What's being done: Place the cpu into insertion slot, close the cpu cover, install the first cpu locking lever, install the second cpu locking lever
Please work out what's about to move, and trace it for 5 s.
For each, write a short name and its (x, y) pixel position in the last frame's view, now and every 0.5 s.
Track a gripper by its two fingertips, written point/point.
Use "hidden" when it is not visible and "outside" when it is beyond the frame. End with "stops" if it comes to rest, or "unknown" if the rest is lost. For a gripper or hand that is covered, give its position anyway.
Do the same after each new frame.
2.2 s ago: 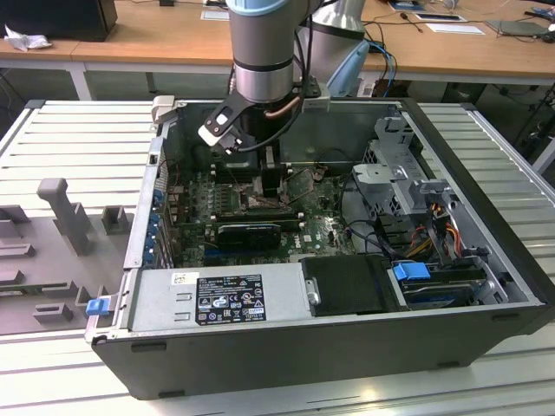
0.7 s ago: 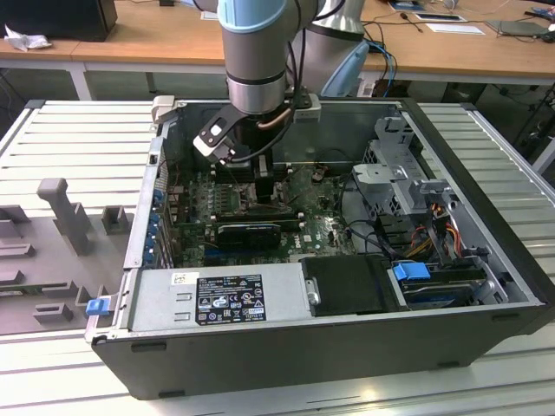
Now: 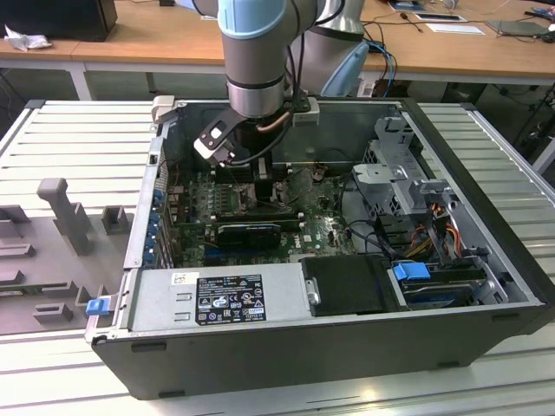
gripper: (263, 205)/(262, 188) (263, 206)/(261, 189) (263, 207)/(261, 190) (263, 207)/(261, 189) (263, 207)/(261, 187) (263, 201)/(262, 189) (263, 195)/(262, 192) (263, 192)/(263, 192) stops

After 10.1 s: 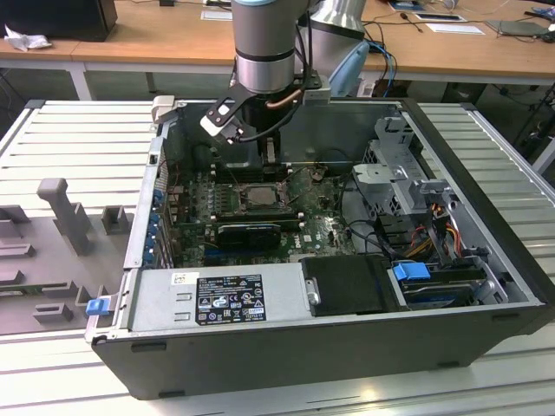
gripper: (270, 181)/(270, 181) (270, 181)/(270, 180) (270, 178)/(270, 178) (270, 177)/(270, 177) (271, 176)/(271, 176) (272, 174)/(272, 174) (274, 171)/(274, 171) (277, 170)/(277, 170) (280, 169)/(279, 169) stops

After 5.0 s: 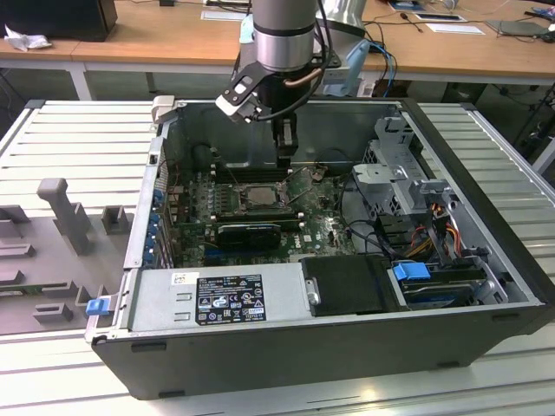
gripper: (283, 168)/(283, 168) (285, 167)/(285, 167) (286, 166)/(286, 166) (289, 166)/(289, 165) (293, 165)/(293, 165) (300, 168)/(300, 168) (306, 171)/(306, 171) (316, 174)/(316, 174) (320, 177)/(320, 177) stops

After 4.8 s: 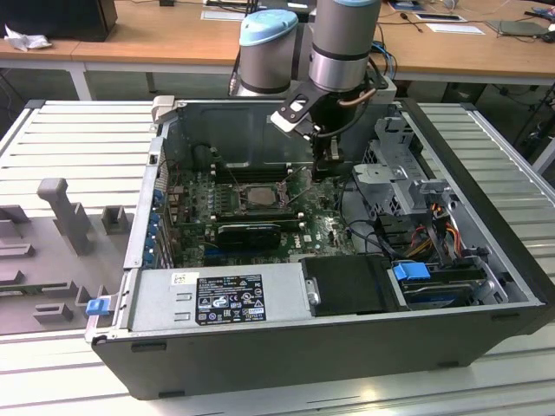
gripper: (318, 179)/(318, 179) (317, 179)/(317, 179) (317, 179)/(317, 179) (316, 179)/(316, 179) (315, 179)/(315, 179) (315, 179)/(315, 179) (314, 179)/(314, 179) (314, 179)/(314, 179) (314, 179)/(314, 179) (310, 178)/(309, 178) (307, 179)/(306, 178)

